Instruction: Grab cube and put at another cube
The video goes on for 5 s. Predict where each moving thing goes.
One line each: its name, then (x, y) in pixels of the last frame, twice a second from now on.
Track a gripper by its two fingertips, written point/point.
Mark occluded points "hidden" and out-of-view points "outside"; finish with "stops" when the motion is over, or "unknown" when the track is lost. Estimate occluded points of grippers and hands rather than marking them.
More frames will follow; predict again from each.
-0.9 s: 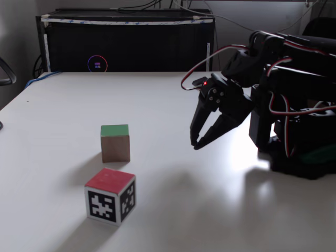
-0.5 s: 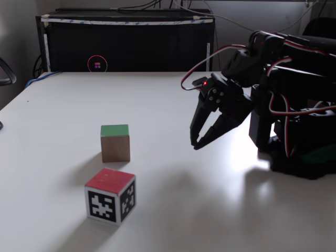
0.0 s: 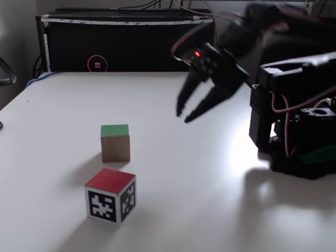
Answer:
wooden cube with green top: (116, 143) (116, 143) (116, 143) (116, 143) (116, 143) (114, 142) (109, 128) (116, 127) (116, 156) (110, 161) (108, 162)
gripper: (186, 124)/(182, 122) (162, 107)/(128, 96) (139, 112)/(98, 107) (138, 128)/(98, 128) (133, 146)/(92, 148) (130, 154)/(92, 157) (121, 141)/(94, 139) (128, 143)/(96, 139) (131, 171)/(96, 172) (128, 173)/(87, 177) (137, 165)/(79, 172)

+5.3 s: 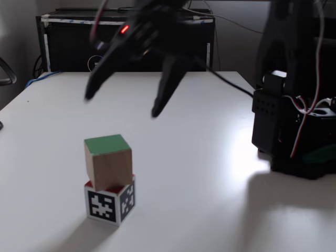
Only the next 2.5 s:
gripper: (152, 119)/(91, 113) (146, 118)/(102, 95) (161, 137)/(132, 116) (185, 147)/(181, 144) (198, 153)/(197, 153) (197, 153)/(194, 151)

